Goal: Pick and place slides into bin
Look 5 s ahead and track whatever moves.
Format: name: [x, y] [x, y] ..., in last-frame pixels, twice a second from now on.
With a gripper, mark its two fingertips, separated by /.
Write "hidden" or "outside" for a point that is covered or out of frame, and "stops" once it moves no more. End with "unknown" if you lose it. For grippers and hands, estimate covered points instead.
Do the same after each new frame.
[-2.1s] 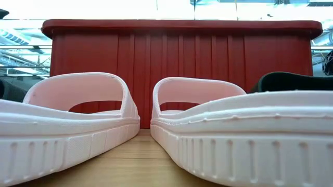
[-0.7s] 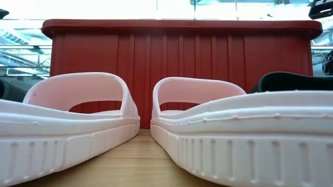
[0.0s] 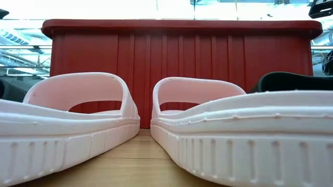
left gripper: outside outside [57, 4]/[40, 0] [62, 8]/[45, 0] [67, 4]/[49, 0] outside outside outside outside outside outside

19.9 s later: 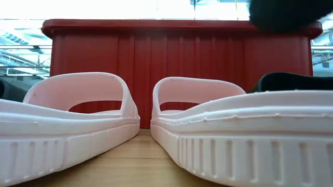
black slide sandal: [291, 8] [220, 0] [214, 6] [228, 19] hidden hidden hidden hidden hidden hidden hidden
red plastic bin: [182, 73] [182, 73] [182, 73] [182, 73] [182, 73] [182, 73] [182, 73] [182, 73] [183, 73] [186, 73] [189, 73]
right gripper: outside outside outside [230, 15]/[240, 18] [229, 44]/[239, 47] [226, 61]/[236, 63] [224, 75]/[234, 78] [222, 85]/[232, 88] [222, 91]/[232, 94] [222, 94]/[232, 97] [221, 95]/[233, 98]

